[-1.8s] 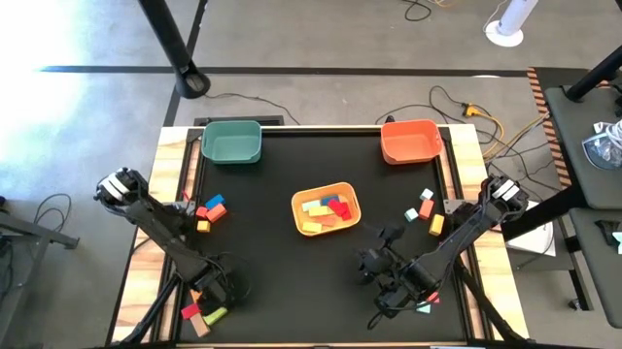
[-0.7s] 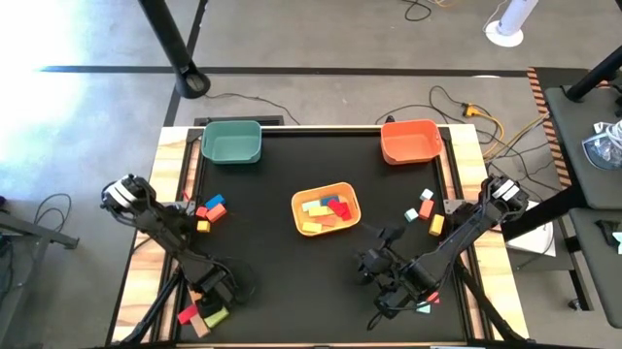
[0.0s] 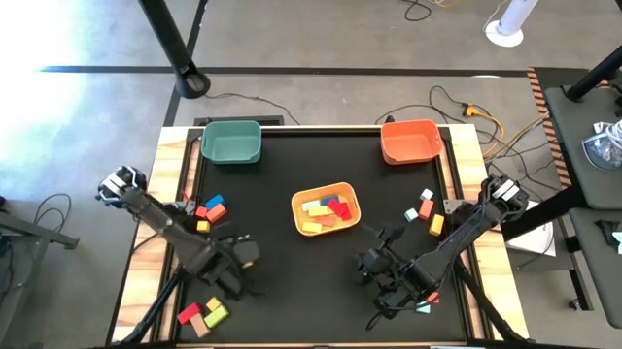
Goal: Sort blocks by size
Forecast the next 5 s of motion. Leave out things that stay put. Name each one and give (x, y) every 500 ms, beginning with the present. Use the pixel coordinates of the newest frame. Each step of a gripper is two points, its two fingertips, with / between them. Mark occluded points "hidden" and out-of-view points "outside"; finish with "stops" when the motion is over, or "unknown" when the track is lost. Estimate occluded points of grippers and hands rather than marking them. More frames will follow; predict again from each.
yellow-orange rectangular block: (246, 263) (306, 220) (316, 216) stops
left gripper: (248, 256)/(248, 269) (308, 213)/(305, 227) (318, 209)/(316, 224) (324, 207)/(322, 223) (324, 207)/(322, 224) (325, 207)/(321, 228) (312, 231)/(304, 258) (299, 253)/(287, 285) (288, 265)/(275, 296) stops
right gripper: (346, 254)/(363, 225) (350, 249)/(366, 225) (352, 249)/(370, 226) (354, 248)/(372, 227) (355, 247)/(373, 227) (355, 247)/(373, 227) (381, 284)/(399, 262) (404, 314)/(421, 292) (413, 316)/(428, 299) (417, 313)/(428, 302) (402, 307)/(413, 297)

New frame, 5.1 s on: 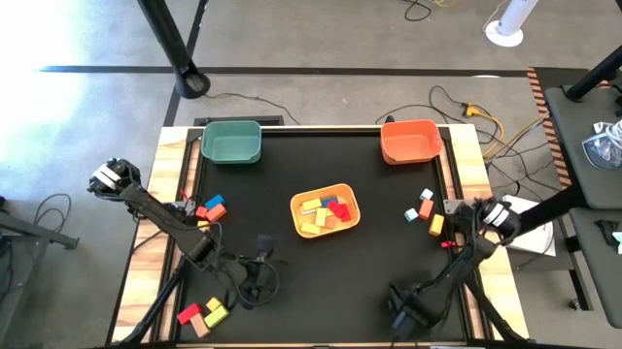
left gripper: (286, 262)/(275, 294) (282, 251)/(275, 284) stops
right gripper: (398, 305)/(409, 296) (379, 233)/(388, 223) (392, 146)/(397, 137) (397, 148)/(400, 138) (397, 151)/(402, 134) (397, 191)/(403, 172) (404, 218)/(413, 200) (406, 219)/(413, 205) (405, 215)/(411, 205) (392, 164)/(397, 153) (407, 148)/(411, 138)

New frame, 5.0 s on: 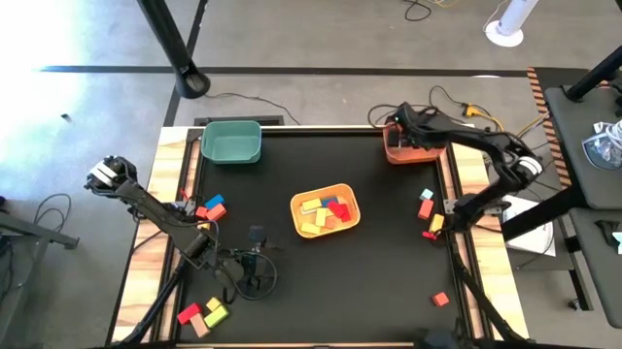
left gripper: (281, 249)/(274, 282) (281, 249)/(274, 282) (281, 249)/(274, 282) (281, 249)/(274, 282) (281, 249)/(274, 282) (280, 248)/(273, 281) (275, 244)/(271, 277) (272, 239)/(269, 272) (274, 240)/(270, 273) (292, 248)/(284, 278) (292, 223)/(286, 254)
right gripper: (407, 148)/(411, 138) (408, 150)/(413, 138) (400, 154)/(406, 137) (394, 176)/(401, 156) (406, 197)/(414, 178) (420, 202)/(427, 185) (423, 201)/(429, 188) (423, 199)/(428, 188) (408, 165)/(413, 154) (399, 146)/(404, 136) (399, 147)/(404, 137)

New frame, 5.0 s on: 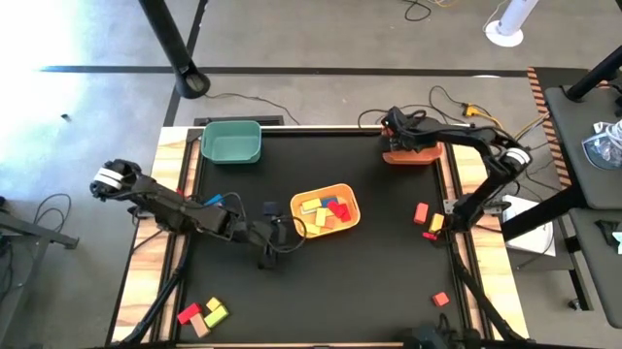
coral rectangular block: (421, 213) (421, 213) (421, 213) (421, 213) (421, 213) (421, 213) (404, 214) (382, 216) (361, 217) (331, 240) (314, 256)
left gripper: (292, 223)/(286, 254) (287, 227)/(279, 258) (281, 237)/(271, 268) (275, 253)/(262, 286) (273, 259)/(260, 292) (272, 261)/(260, 294) (273, 256)/(263, 288) (274, 249)/(265, 281) (275, 242)/(268, 273) (291, 240)/(286, 271) (301, 243)/(298, 272)
right gripper: (399, 147)/(404, 137) (399, 149)/(407, 133) (395, 152)/(403, 134) (385, 201)/(394, 181) (395, 216)/(406, 199) (409, 219)/(425, 206) (397, 221)/(411, 208) (378, 223)/(389, 210) (359, 225)/(367, 211) (333, 248)/(337, 234) (316, 264)/(318, 249)

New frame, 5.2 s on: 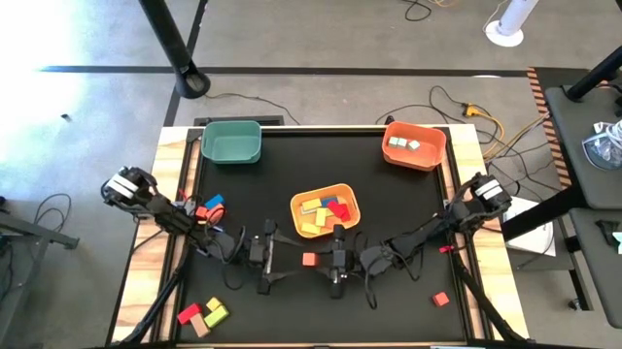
coral rectangular block: (310, 259) (309, 259) (308, 259) (307, 257) (280, 212) (250, 165) (242, 156) (235, 149) hidden hidden (236, 151)
left gripper: (303, 244)/(300, 272) (308, 247)/(306, 270) (310, 249)/(309, 268) (308, 248)/(307, 265) (279, 204)/(282, 220) (247, 158)/(256, 171) (237, 152)/(249, 158) (228, 147)/(243, 149) (227, 150)/(243, 155) (226, 153)/(243, 160) (218, 183)/(230, 199)

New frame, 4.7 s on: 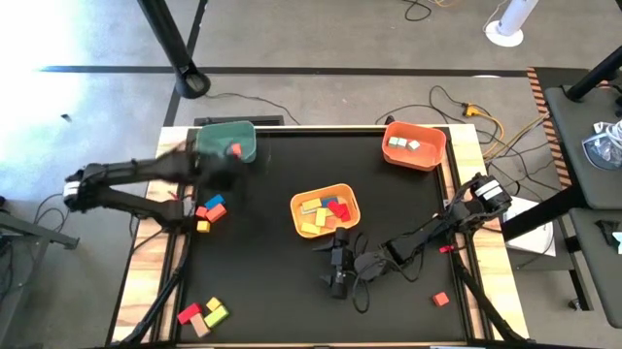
coral rectangular block: (216, 212) hidden hidden hidden hidden hidden hidden hidden hidden hidden (223, 148)
left gripper: (220, 172)/(235, 184) (217, 190)/(227, 208) (214, 202)/(222, 224) (214, 204)/(222, 226) (214, 206)/(224, 226) (214, 205)/(224, 225) (215, 205)/(224, 221) (217, 201)/(225, 213) (227, 170)/(236, 181) (222, 143)/(235, 149) (216, 145)/(231, 149)

